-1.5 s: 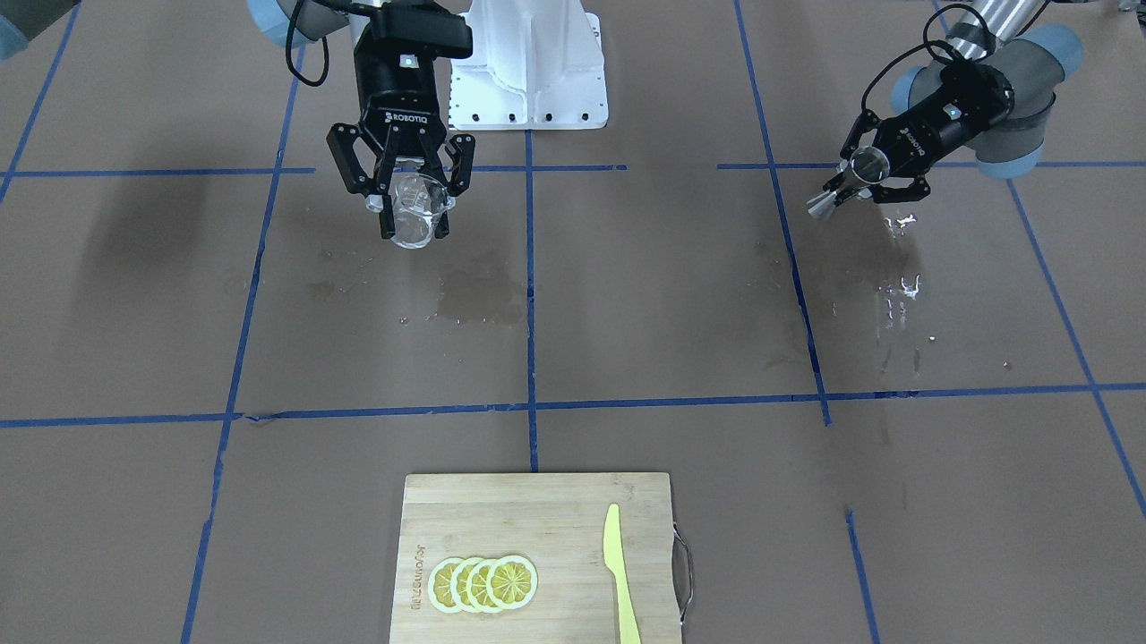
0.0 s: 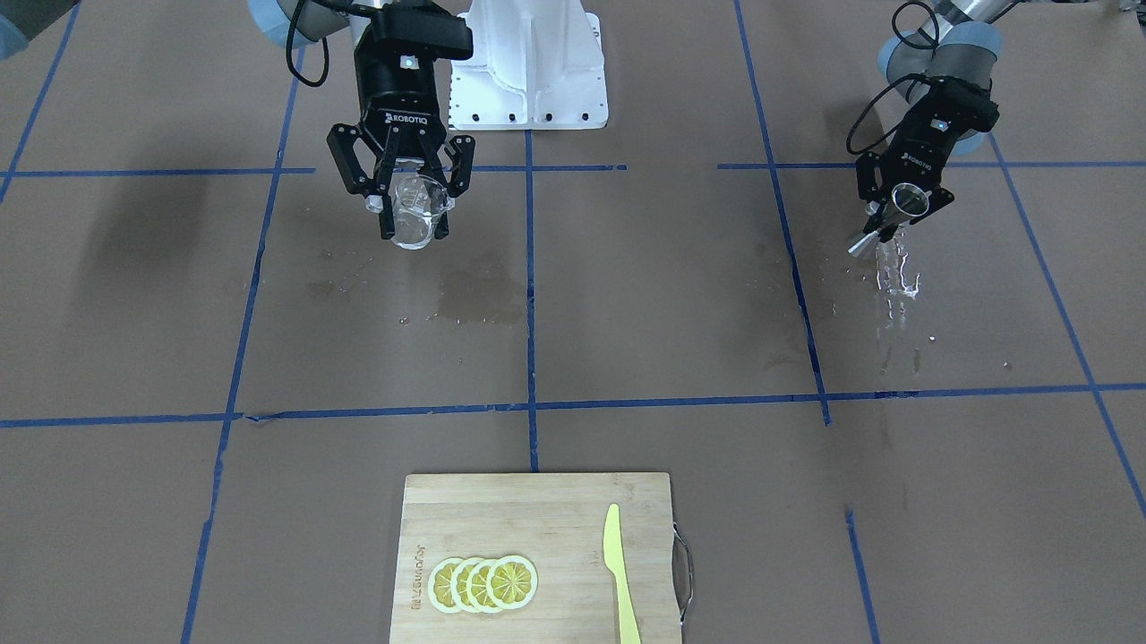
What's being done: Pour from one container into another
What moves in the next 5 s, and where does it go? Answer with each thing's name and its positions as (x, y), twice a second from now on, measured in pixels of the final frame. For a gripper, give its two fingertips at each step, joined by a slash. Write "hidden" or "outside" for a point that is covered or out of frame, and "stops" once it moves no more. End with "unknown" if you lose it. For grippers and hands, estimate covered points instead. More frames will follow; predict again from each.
metal jigger: (888, 220) (874, 224) (860, 227) (846, 230) (838, 232) (832, 232) stops
robot's left gripper: (882, 242)/(869, 235) (880, 251)/(867, 245) (863, 253)/(850, 247) (842, 251)/(829, 245) (831, 252)/(819, 245) (826, 251)/(814, 245) stops

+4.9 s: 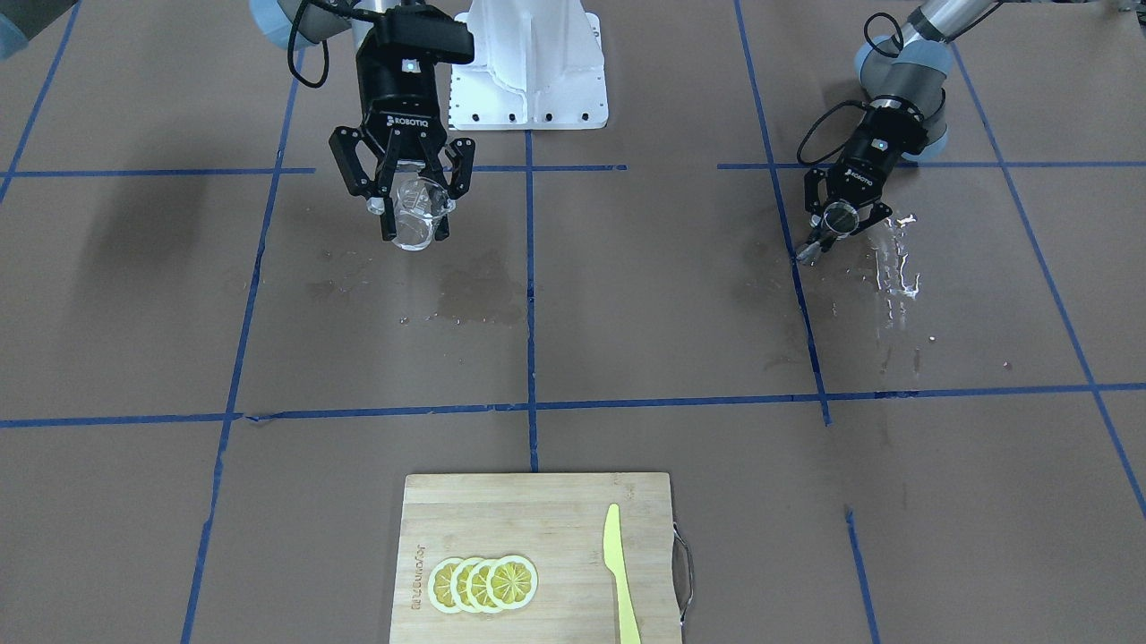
robot's left gripper: (821, 252)/(809, 246) (821, 253)/(809, 246) (821, 253)/(809, 246) (822, 253)/(810, 246) (825, 253)/(812, 246) (835, 256)/(806, 240) (845, 253)/(802, 229) (855, 243)/(802, 211) (862, 231)/(807, 198) (877, 224)/(819, 188) (966, 273)/(899, 233)

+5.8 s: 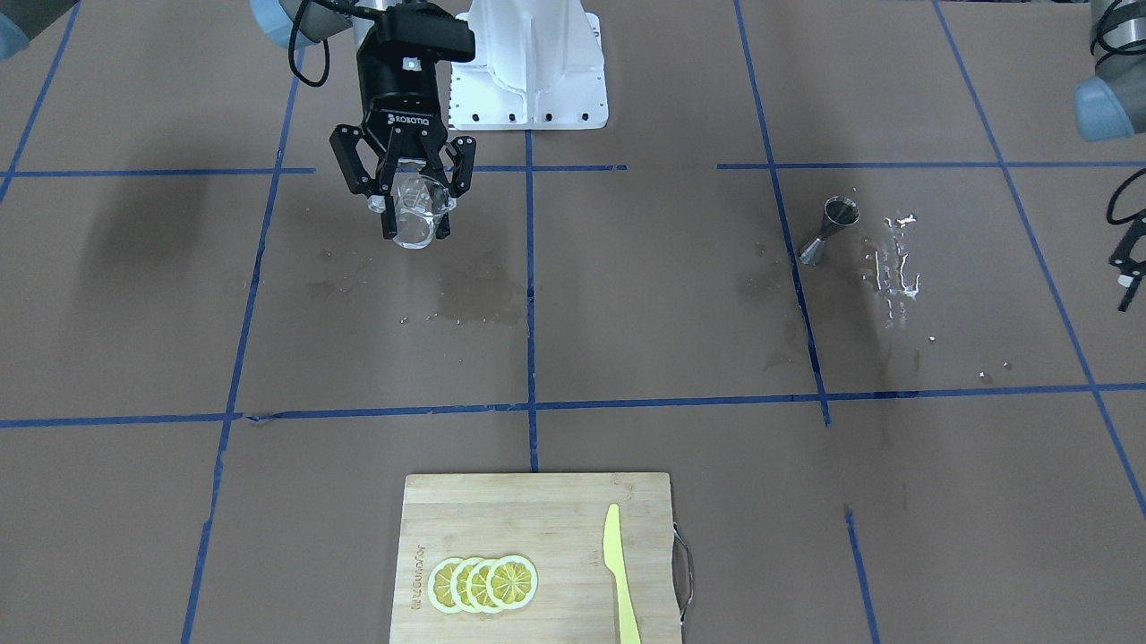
clear glass cup: (415, 209) (415, 208) (413, 207) (409, 207) (405, 207) (344, 219) (296, 235) (262, 252) (228, 270) stops
robot's left gripper: outside/(1129, 314) outside outside outside outside stops
robot's right gripper: (441, 237)/(394, 237) (441, 236)/(395, 236) (443, 235)/(397, 235) (445, 233)/(398, 233) (439, 230)/(391, 233) (381, 244)/(333, 250) (291, 268)/(246, 273) (243, 288)/(202, 290) (242, 296)/(206, 298) (248, 292)/(212, 294) (253, 291)/(218, 293)

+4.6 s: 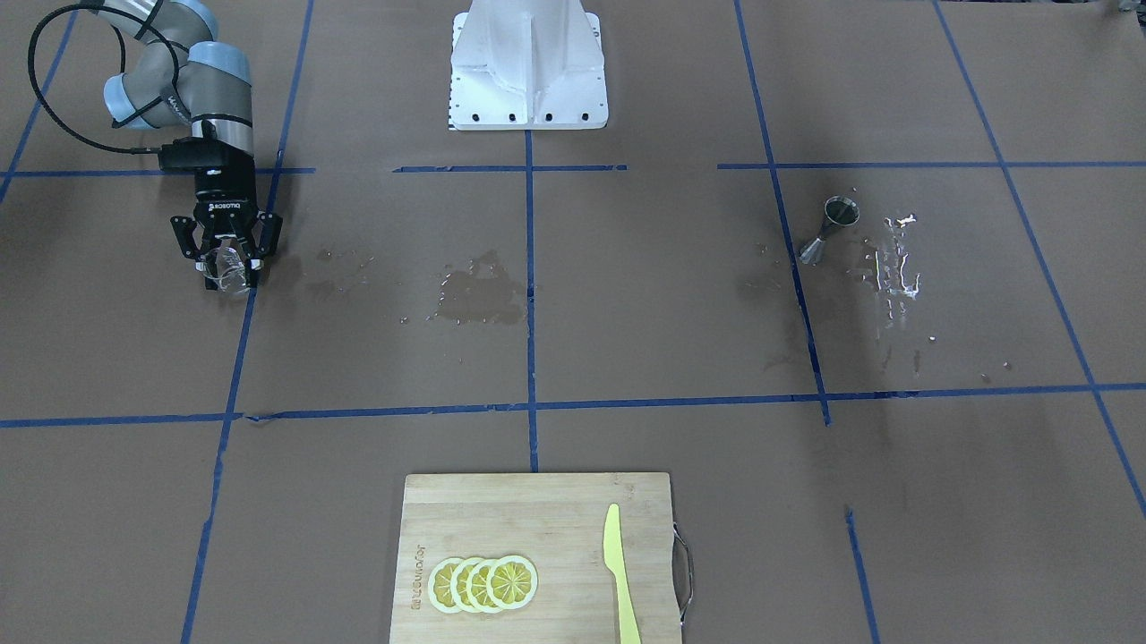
robot's right gripper: (249, 291)/(214, 293) (255, 291)/(219, 292) (269, 282)/(205, 285) (270, 269)/(204, 274) (264, 251)/(193, 258) (225, 283)/(146, 292) (110, 329)/(20, 340) outside outside outside outside

